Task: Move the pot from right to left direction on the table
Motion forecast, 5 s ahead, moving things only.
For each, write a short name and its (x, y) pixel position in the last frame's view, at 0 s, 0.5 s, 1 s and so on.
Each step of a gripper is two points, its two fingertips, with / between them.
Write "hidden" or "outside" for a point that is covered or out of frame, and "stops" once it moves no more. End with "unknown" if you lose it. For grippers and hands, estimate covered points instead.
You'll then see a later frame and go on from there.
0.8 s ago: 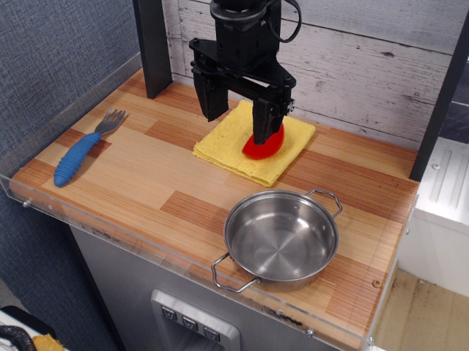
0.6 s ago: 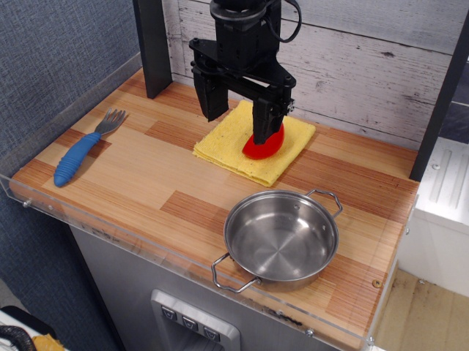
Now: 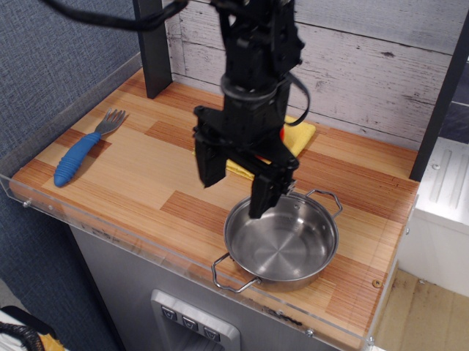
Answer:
steel pot with two handles: (281, 241) (281, 241) (281, 241) (291, 248) (313, 227) (310, 168) (202, 153) (134, 150) (114, 157) (126, 167) (144, 173)
black robot gripper: (212, 183)/(258, 215) (216, 208)/(257, 242) (217, 224)/(250, 255) (233, 231)/(252, 249) (260, 204)/(267, 212) (254, 148)/(262, 154) (150, 141)/(158, 147) (88, 144)/(97, 150) (71, 152)/(80, 158) (85, 162)/(93, 167) (103, 169)/(111, 174)

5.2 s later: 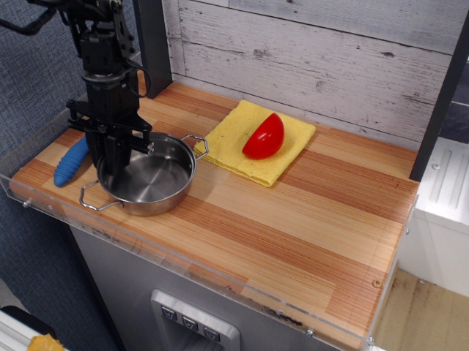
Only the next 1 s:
black robot gripper: (105, 169)/(113, 175) (107, 139)/(140, 151) (157, 107)/(200, 127)

